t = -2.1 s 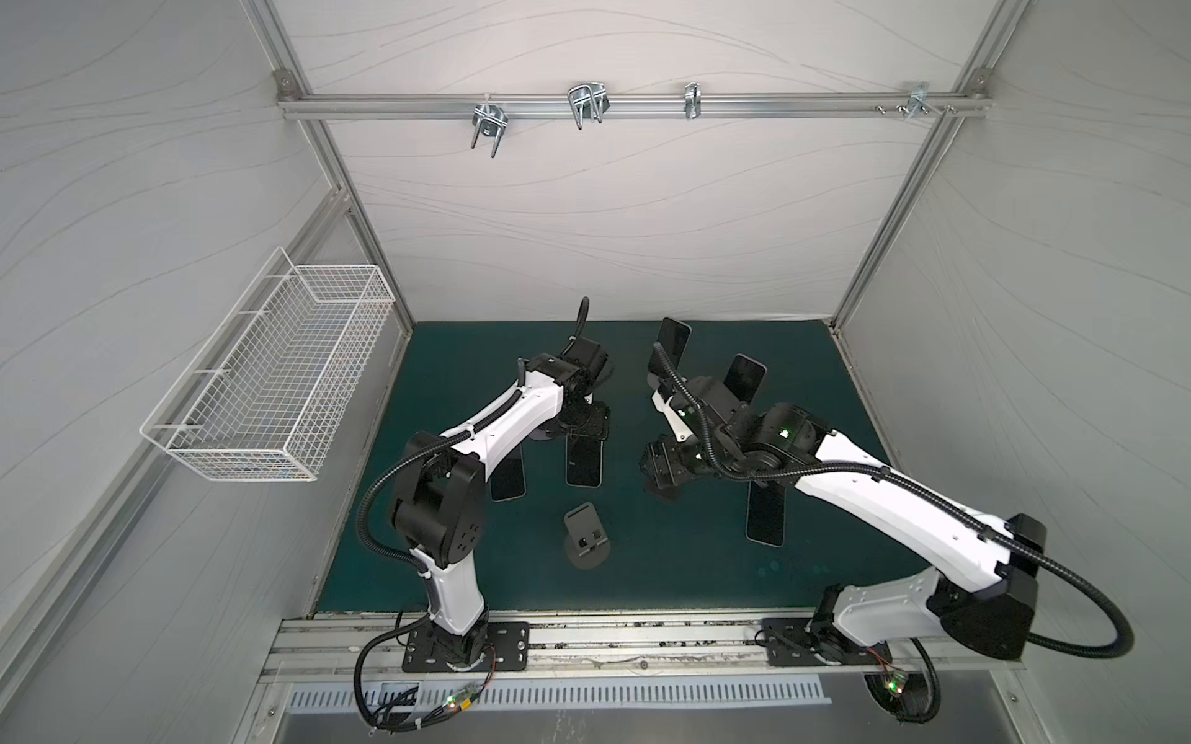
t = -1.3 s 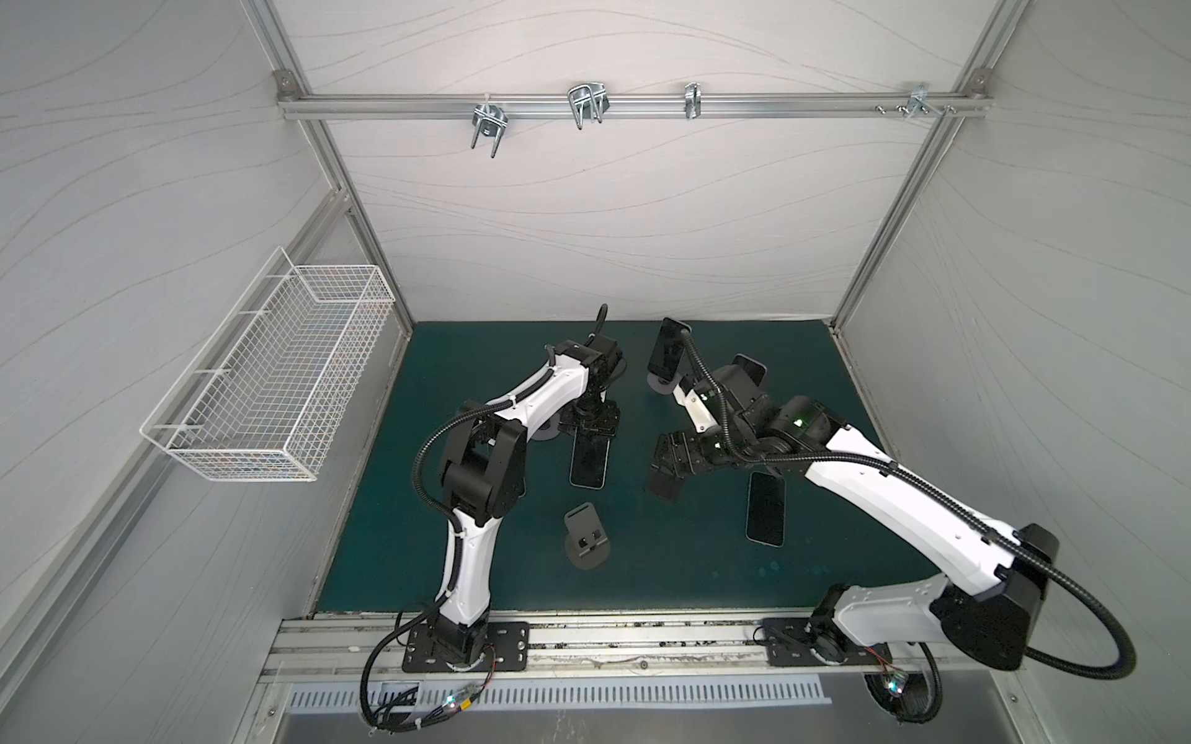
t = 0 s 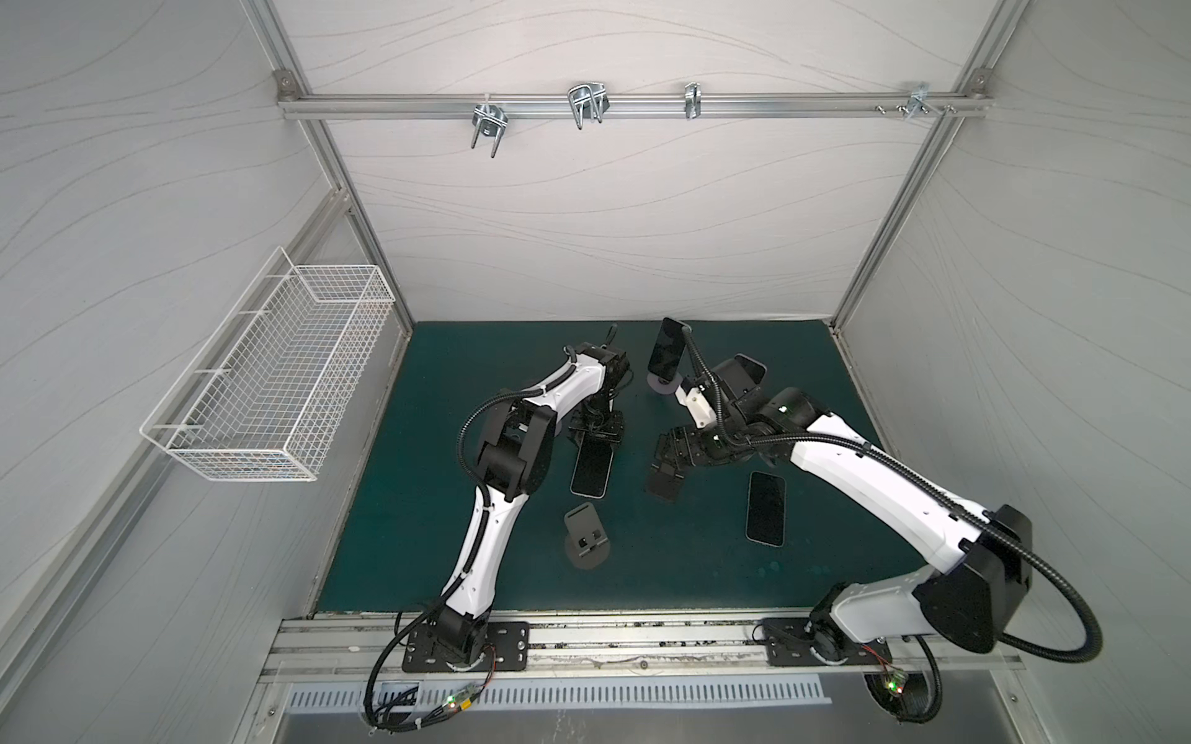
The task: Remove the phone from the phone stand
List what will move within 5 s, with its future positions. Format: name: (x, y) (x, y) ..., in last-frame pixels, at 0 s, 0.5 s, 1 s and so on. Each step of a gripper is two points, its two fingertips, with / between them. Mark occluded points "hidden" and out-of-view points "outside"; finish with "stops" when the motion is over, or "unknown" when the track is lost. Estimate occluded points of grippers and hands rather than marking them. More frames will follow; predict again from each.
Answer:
left gripper: (575, 439)/(618, 445) (569, 441)/(622, 445) (570, 437)/(624, 443) (571, 429)/(624, 435) (569, 429)/(614, 436) (578, 436)/(594, 451) (585, 442)/(579, 465) (590, 450)/(580, 475) (594, 457)/(580, 486) (610, 453)/(594, 482) (628, 455)/(609, 481)
right gripper: (657, 448)/(668, 474) (657, 448)/(668, 474) (657, 448)/(668, 474) (657, 447)/(668, 473) (653, 453)/(665, 481) (636, 478)/(652, 505) (624, 494)/(646, 518) (638, 470)/(665, 486) (652, 447)/(684, 453) (672, 418)/(710, 424) (690, 399)/(733, 411)

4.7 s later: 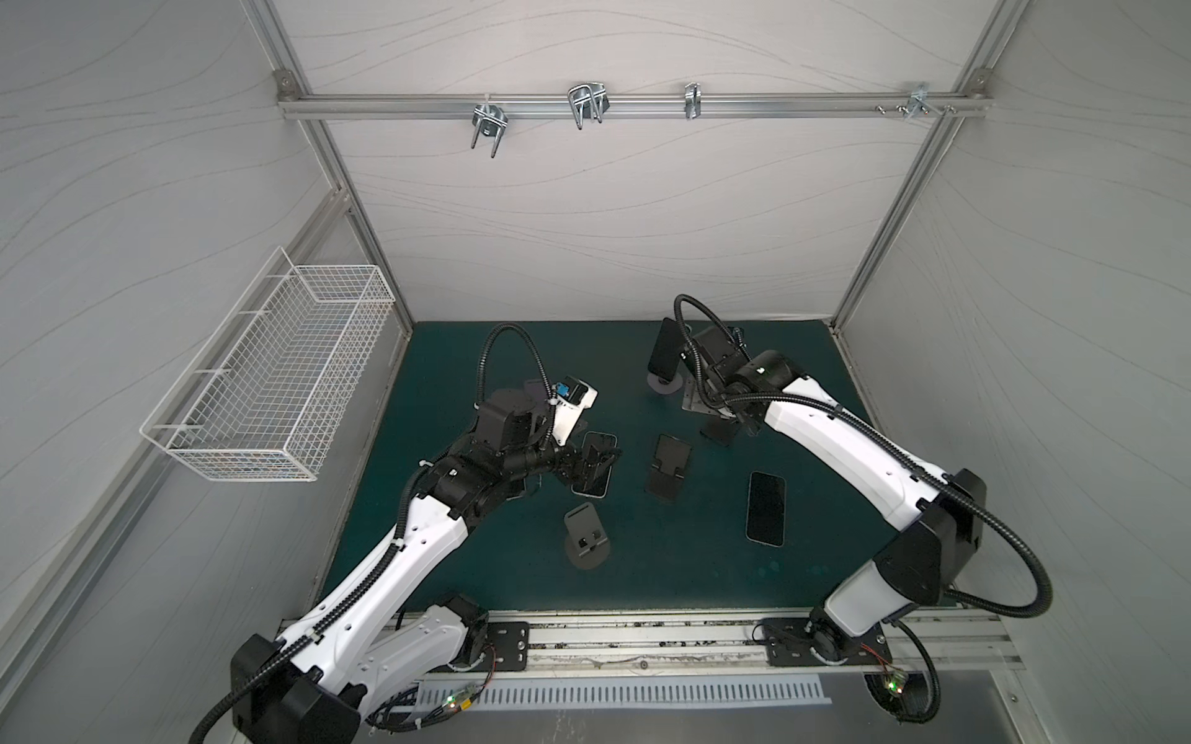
left gripper: (620, 448)/(603, 476) (635, 460)/(614, 485) (644, 463)/(620, 485) stops
right gripper: (683, 407)/(722, 415) (696, 392)/(741, 407) (701, 381)/(749, 401) (705, 376)/(754, 398) (708, 374)/(759, 397) (712, 372)/(764, 395) (716, 370)/(767, 393) stops

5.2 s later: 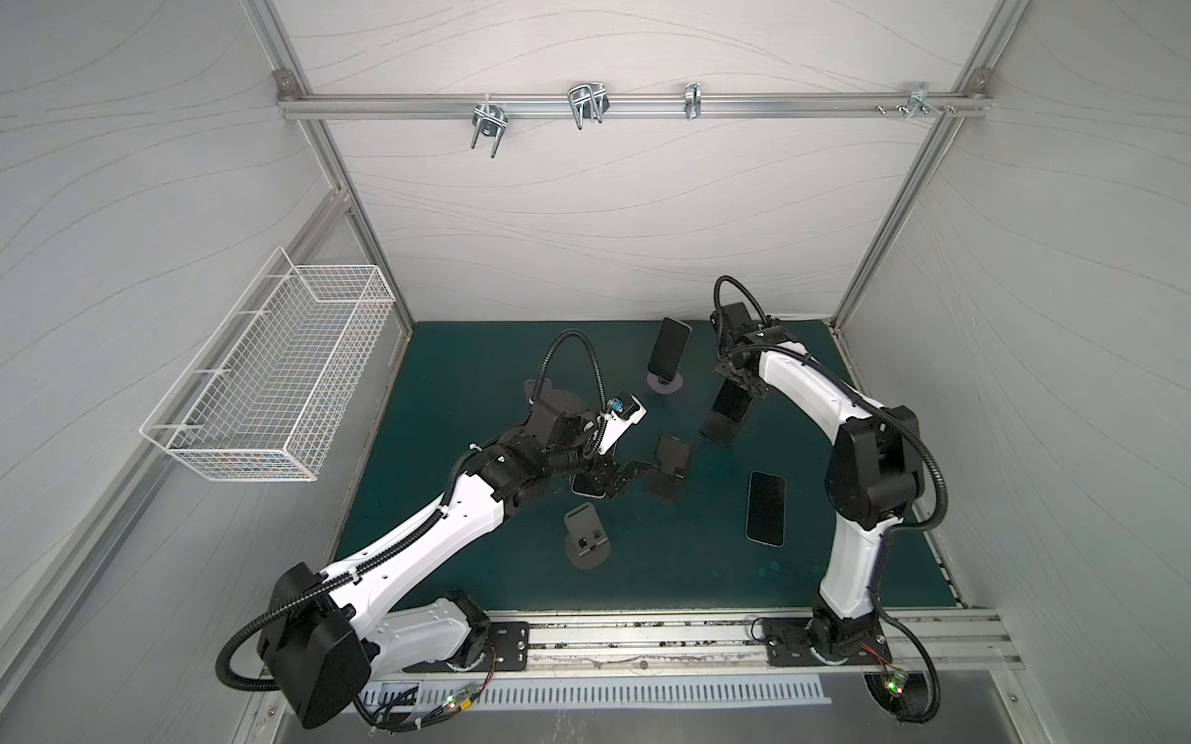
black smartphone: (739, 387) (739, 387) (739, 387) (740, 383) (743, 379) (747, 376) (751, 384) (755, 409) (755, 446) (752, 480) (738, 513)
left gripper: (649, 465)/(622, 487) (649, 465)/(622, 487) (649, 465)/(622, 487) (648, 466)/(621, 488) (646, 465)/(620, 488) (643, 453)/(622, 477) (639, 444)/(621, 471) (626, 447)/(612, 476) (613, 457)/(600, 489) stops
right gripper: (724, 372)/(761, 385) (724, 372)/(761, 385) (724, 372)/(761, 385) (726, 369)/(763, 382) (728, 364)/(765, 377) (732, 362)/(769, 375) (736, 369)/(774, 382) (739, 396)/(778, 409) (738, 431)/(777, 444) (735, 464)/(775, 476) (721, 494)/(763, 504)

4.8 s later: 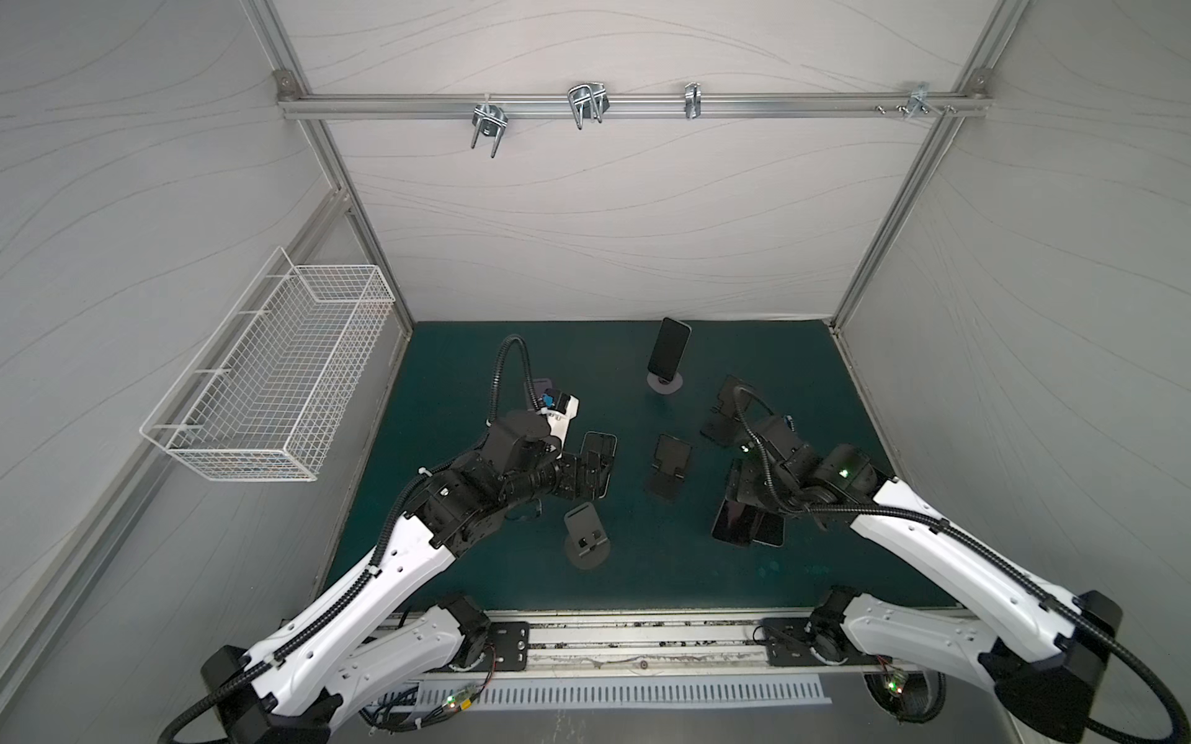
black smartphone: (742, 504) (729, 532) (724, 539) (720, 530) (717, 534) stops
right gripper: (726, 485)/(767, 497) (713, 510)/(756, 519) (705, 513)/(748, 519) (702, 504)/(744, 508) (698, 506)/(741, 510) (696, 504)/(739, 508) (695, 498)/(738, 502) (694, 496)/(736, 500) (690, 495)/(740, 500) (684, 492)/(745, 499) (684, 487)/(747, 496)

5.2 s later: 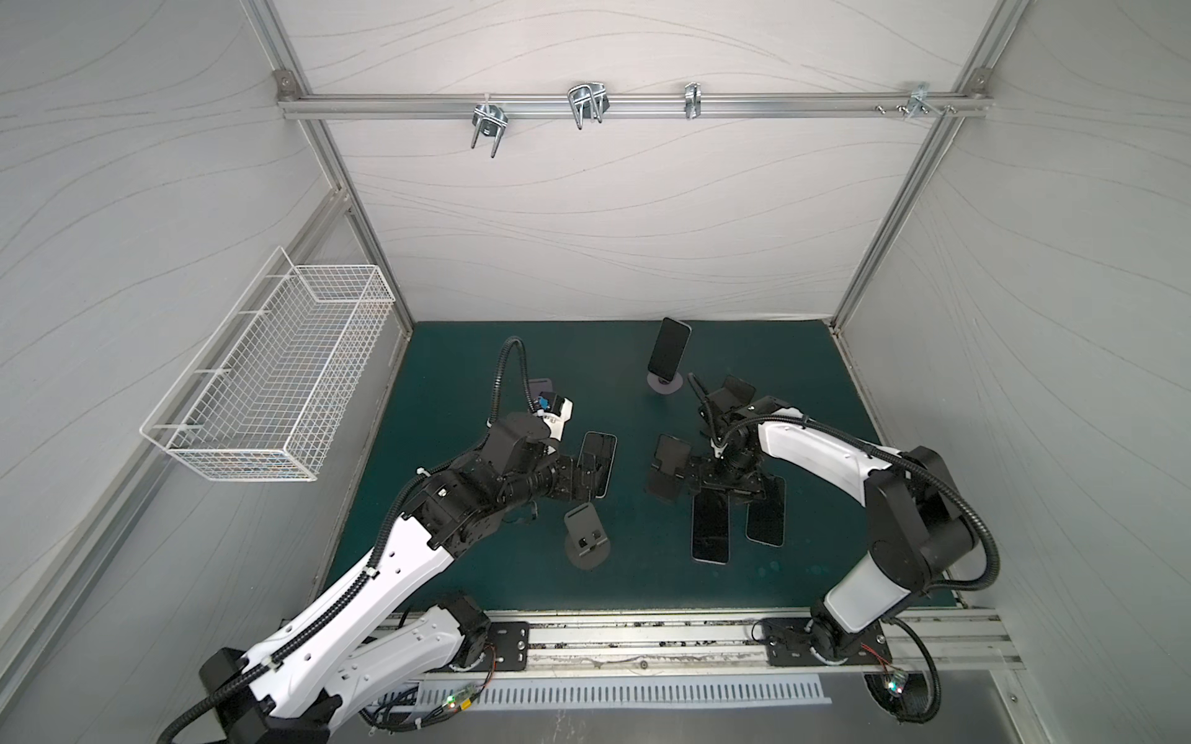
left gripper: (597, 465)/(594, 493) (598, 464)/(594, 492) (605, 454)/(601, 484) (624, 437)/(618, 467) (649, 415)/(642, 445) (677, 391)/(670, 420) (679, 372)/(671, 399) (678, 361)/(670, 386) (680, 354)/(667, 378) (686, 345)/(664, 369) (689, 342)/(662, 363)
right gripper: (685, 485)/(748, 495) (689, 481)/(752, 493) (704, 474)/(763, 490) (721, 461)/(775, 482) (722, 438)/(766, 462) (728, 415)/(759, 441) (713, 398)/(742, 421) (703, 384)/(731, 406) (699, 371)/(725, 391) (697, 357)/(722, 376) (697, 351)/(722, 370)

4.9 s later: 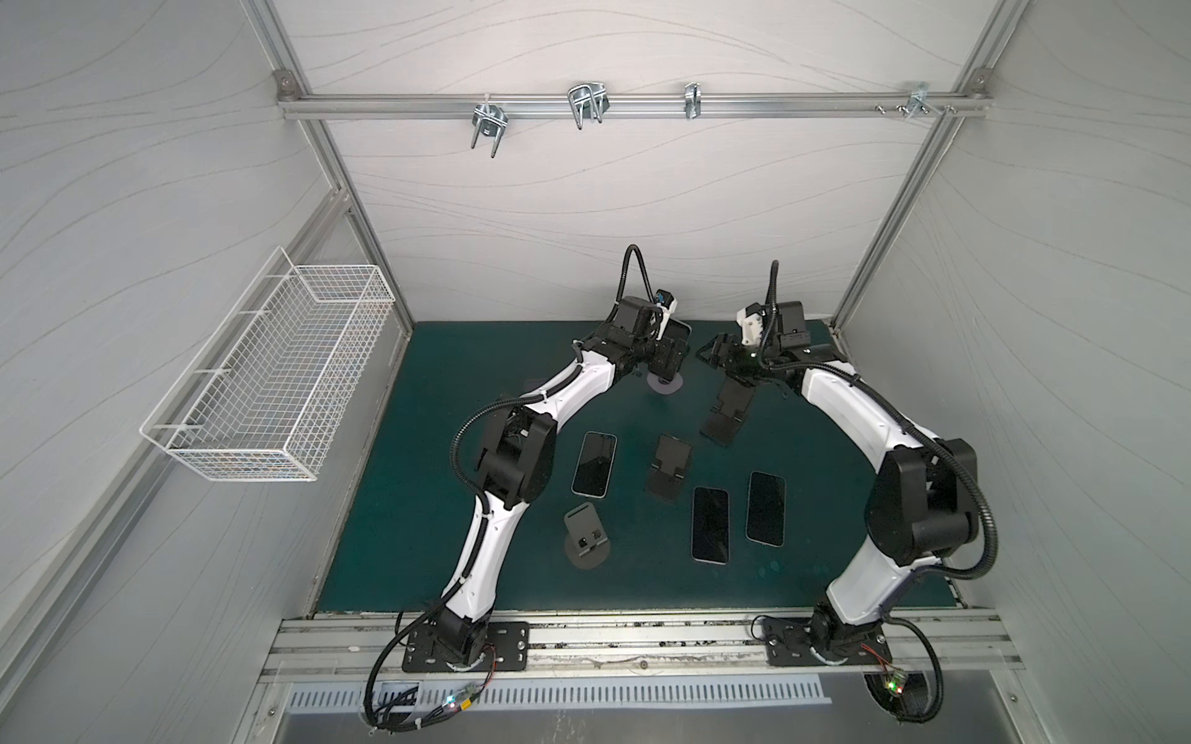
left gripper: (689, 342)/(663, 365) (692, 340)/(661, 359) (692, 341)/(659, 357) (691, 342)/(658, 354) (691, 342)/(656, 352) (692, 342)/(655, 350) (690, 342)/(653, 348) stops

